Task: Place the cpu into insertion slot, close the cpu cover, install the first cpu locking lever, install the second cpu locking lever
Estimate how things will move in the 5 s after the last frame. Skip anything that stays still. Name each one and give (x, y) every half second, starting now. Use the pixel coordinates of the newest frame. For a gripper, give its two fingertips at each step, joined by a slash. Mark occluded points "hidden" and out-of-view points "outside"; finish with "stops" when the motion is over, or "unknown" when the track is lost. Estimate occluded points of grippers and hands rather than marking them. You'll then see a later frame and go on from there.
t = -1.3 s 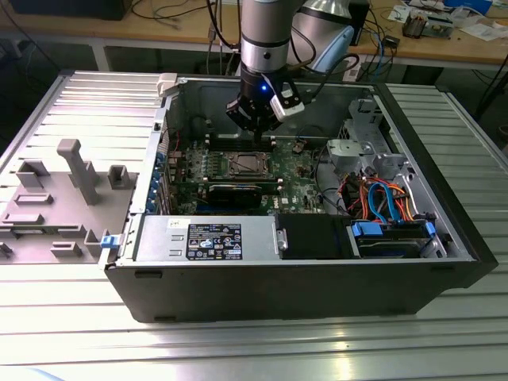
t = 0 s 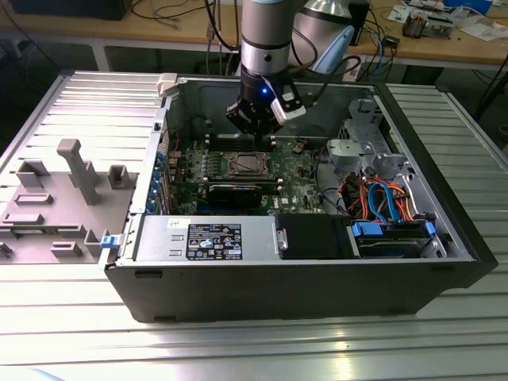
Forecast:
gripper: (257, 146)/(257, 146) (257, 150)/(257, 150) (257, 152)/(257, 152) (258, 154)/(257, 154) stops

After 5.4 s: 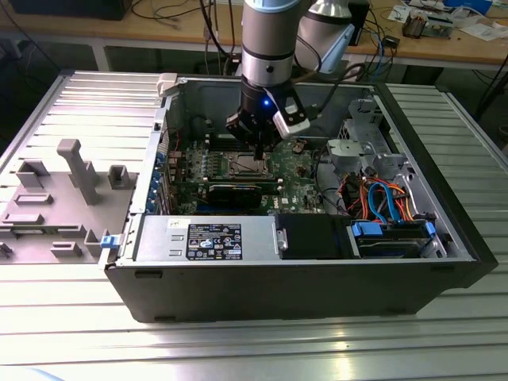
gripper: (258, 157)/(258, 157) (258, 159)/(258, 159) (259, 160)/(258, 160) (259, 161)/(258, 161) (259, 161)/(258, 161) (259, 161)/(258, 161) (259, 161)/(258, 161) (259, 163)/(258, 163) (252, 164)/(251, 164) (247, 166)/(247, 166) (241, 168)/(240, 168)

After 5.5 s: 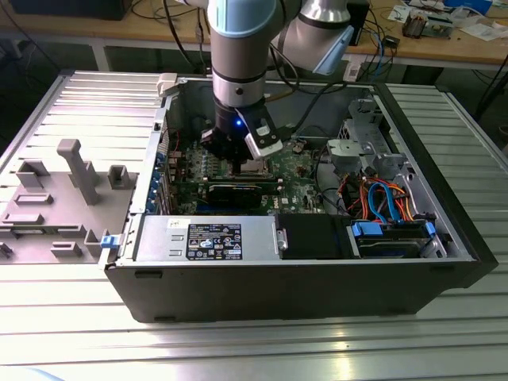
gripper: (237, 170)/(236, 170) (236, 171)/(236, 171) (235, 172)/(235, 172) (234, 173)/(233, 173) (234, 173)/(233, 173) (234, 174)/(233, 174) (233, 175)/(232, 175) (231, 175)/(231, 175) stops

